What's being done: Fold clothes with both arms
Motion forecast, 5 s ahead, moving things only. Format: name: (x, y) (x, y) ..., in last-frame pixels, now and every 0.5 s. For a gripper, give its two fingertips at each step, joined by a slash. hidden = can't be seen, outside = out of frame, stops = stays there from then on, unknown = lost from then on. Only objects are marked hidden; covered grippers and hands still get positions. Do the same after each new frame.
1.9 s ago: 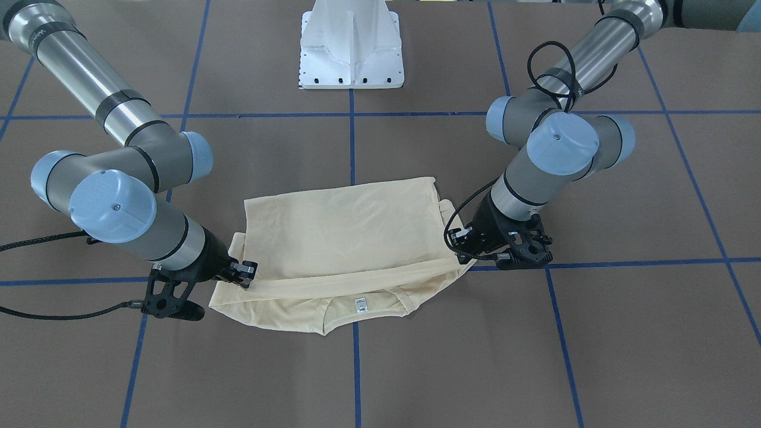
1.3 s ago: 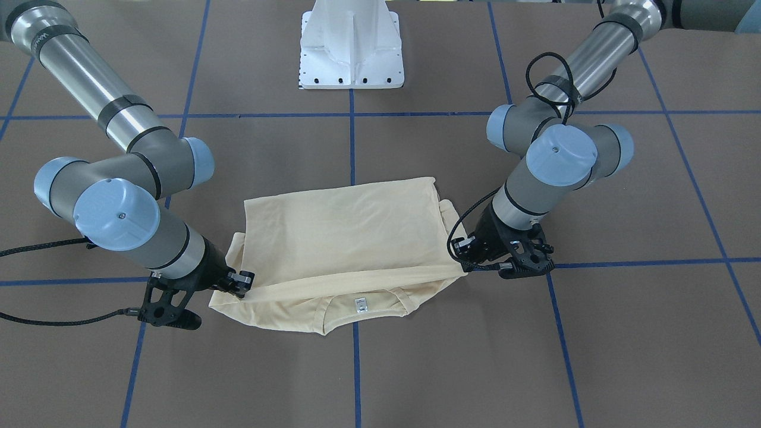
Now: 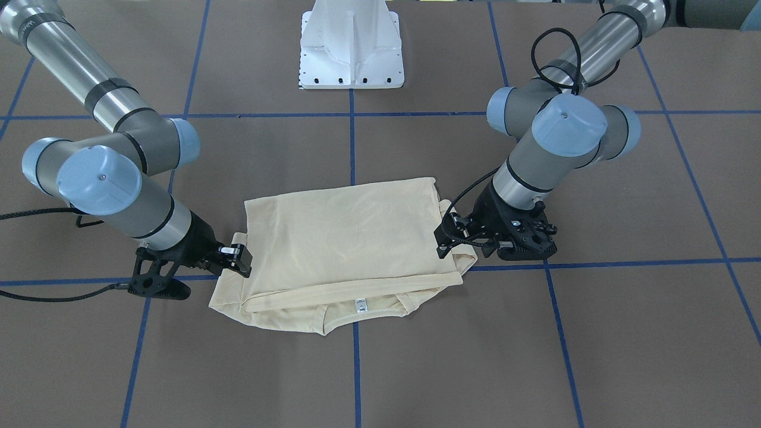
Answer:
cream t-shirt: (342, 254) (342, 254) (342, 254) (342, 254) (342, 253) (324, 237) (292, 201) (291, 169) stops
robot's left gripper: (480, 256)/(441, 257) (483, 242)/(441, 240) (481, 234)/(438, 232) (484, 233)/(441, 231) (486, 234)/(444, 233) (485, 235)/(445, 234) (485, 235)/(444, 234) (485, 234)/(444, 233) (465, 211)/(423, 207) (408, 145)/(373, 143) (396, 136)/(363, 139)
robot's right gripper: (248, 274)/(223, 272) (252, 225)/(214, 222) (271, 211)/(236, 208) (273, 209)/(245, 207) (266, 203)/(261, 202) (248, 183)/(246, 183) (236, 121)/(234, 121) (263, 79)/(262, 79) (270, 95)/(248, 93) (263, 127)/(229, 124) (269, 140)/(235, 139)

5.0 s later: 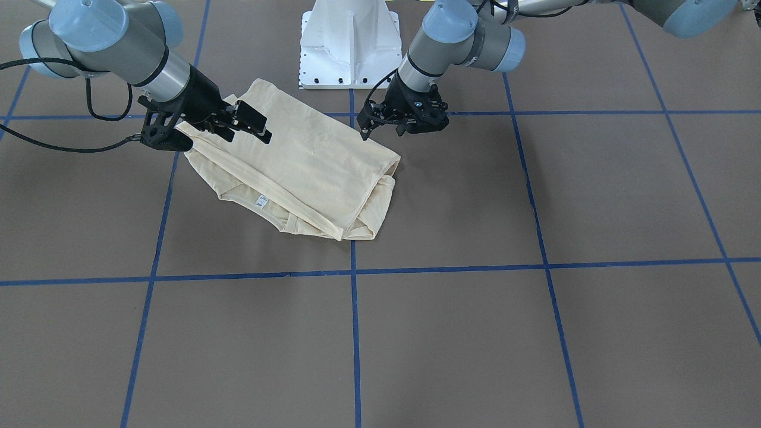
cream t-shirt: (291, 164) (291, 164) (291, 164) (291, 164) (294, 165) (304, 169) (313, 174) (327, 188) (341, 208) (351, 220) (353, 223)
robot's left gripper: (396, 136)/(363, 139) (402, 147)/(370, 152) (404, 151)/(373, 157) (401, 153)/(374, 158) (395, 156)/(378, 159) (390, 162)/(387, 163) (403, 180)/(403, 180) (426, 222)/(425, 222) (420, 272)/(420, 272) (418, 298)/(417, 299) (440, 296)/(412, 304)
robot's right gripper: (269, 140)/(235, 139) (271, 140)/(237, 139) (273, 141)/(239, 140) (273, 141)/(239, 140) (271, 143)/(237, 141) (269, 146)/(235, 143) (267, 147)/(233, 144) (267, 147)/(233, 144) (266, 149)/(232, 147) (265, 153)/(231, 150) (275, 155)/(240, 153)

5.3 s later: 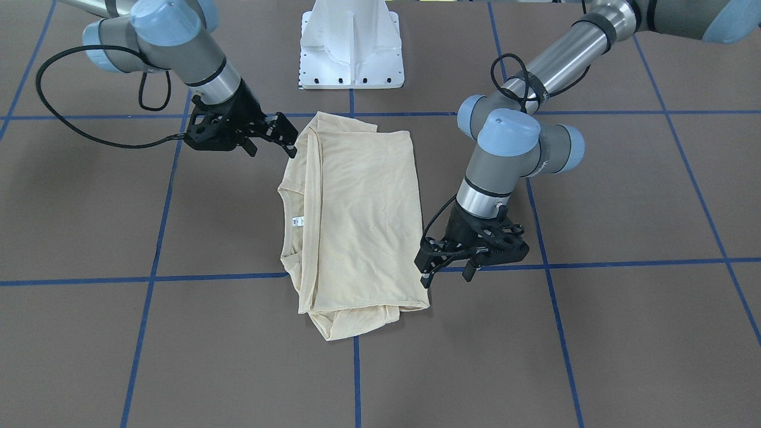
robot's left gripper: (462, 282)/(423, 287) (490, 247)/(450, 248) stops
robot's right gripper: (293, 156)/(256, 154) (320, 148)/(280, 152) (324, 153)/(286, 159) (324, 154)/(287, 160) (315, 154)/(277, 159) (297, 151)/(259, 155) (295, 152)/(255, 156) (307, 163)/(267, 170) (316, 189)/(277, 198) (311, 192)/(273, 200) (301, 194)/(261, 202)

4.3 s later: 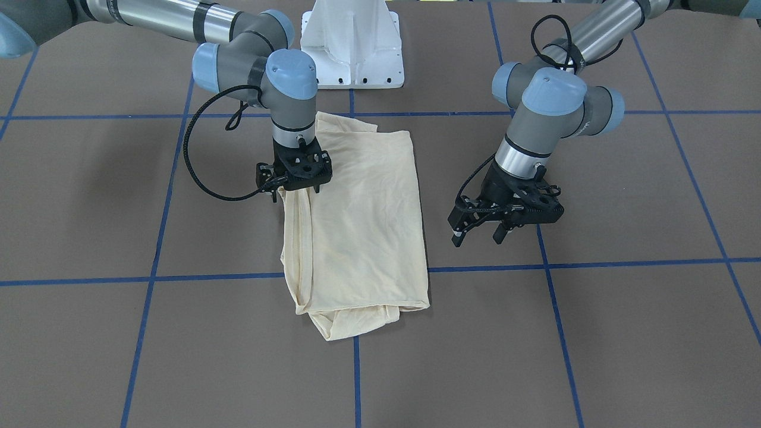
robot's left gripper: (494, 243)/(456, 245) (494, 244)/(455, 246) (492, 244)/(454, 246) (492, 243)/(454, 245) (493, 244)/(454, 246) (493, 244)/(455, 246) (493, 244)/(455, 246) (493, 244)/(455, 246) (486, 239)/(448, 241) (434, 186)/(401, 186) (412, 150)/(383, 151)
robot's right gripper: (314, 191)/(276, 200) (306, 193)/(267, 202) (293, 191)/(253, 198) (278, 188)/(236, 194) (296, 204)/(253, 213) (307, 235)/(266, 246) (298, 243)/(256, 253) (275, 252)/(232, 264) (269, 241)/(224, 253) (262, 195)/(215, 204) (267, 157)/(222, 164)

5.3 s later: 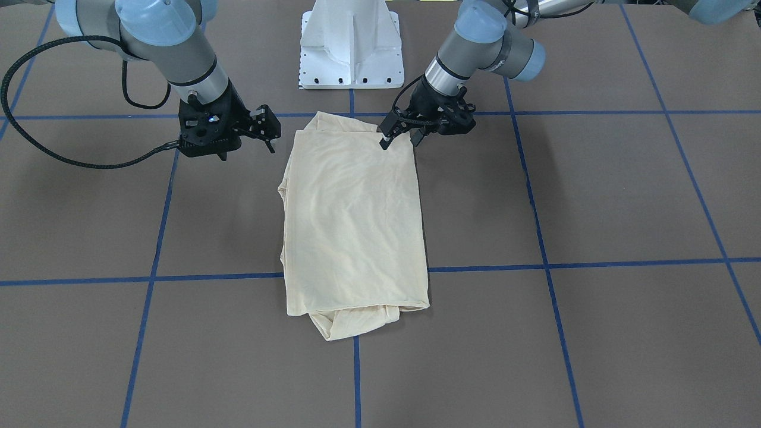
robot's left gripper: (411, 146)/(382, 148) (409, 142)/(380, 145) (411, 143)/(382, 146) (414, 144)/(385, 147) (412, 143)/(385, 146) (401, 146)/(391, 147) (395, 144)/(395, 144) stops
robot's right gripper: (272, 151)/(228, 158) (274, 149)/(229, 156) (274, 149)/(230, 156) (274, 149)/(229, 157) (273, 149)/(229, 157) (273, 150)/(229, 157) (278, 145)/(235, 151) (307, 127)/(267, 125) (324, 119)/(291, 109) (331, 131)/(298, 119) (330, 135)/(298, 122)

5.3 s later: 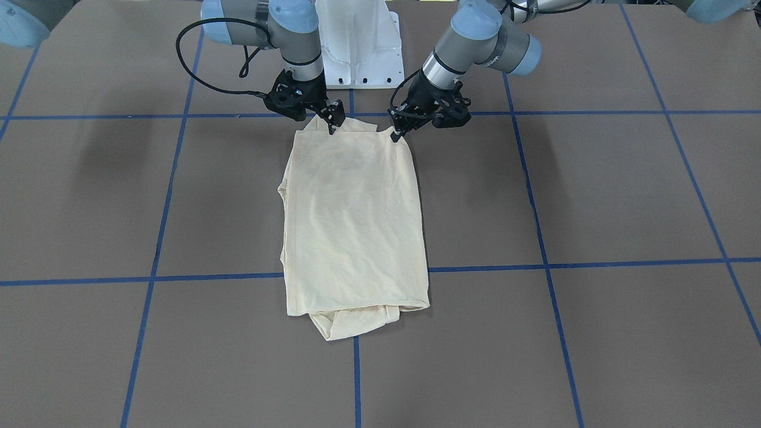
cream t-shirt: (354, 225) (354, 225) (354, 225) (354, 225) (354, 223) (353, 222) (355, 211) (359, 193) (361, 203) (364, 217) (372, 230)
robot's left gripper: (393, 141)/(393, 142) (393, 141)/(393, 142) (393, 141)/(393, 141) (393, 141)/(393, 141) (393, 141)/(393, 141) (392, 137)/(392, 137) (386, 109)/(385, 109) (384, 95)/(384, 95) (396, 113)/(396, 113) (412, 168)/(412, 169) (434, 223)/(433, 223)
robot's right gripper: (332, 133)/(300, 120) (334, 133)/(303, 122) (334, 136)/(304, 125) (331, 137)/(306, 127) (320, 137)/(318, 136) (321, 132)/(319, 131) (321, 116)/(319, 116) (321, 106)/(319, 105) (316, 132)/(313, 131) (329, 178)/(327, 177) (339, 236)/(337, 235)

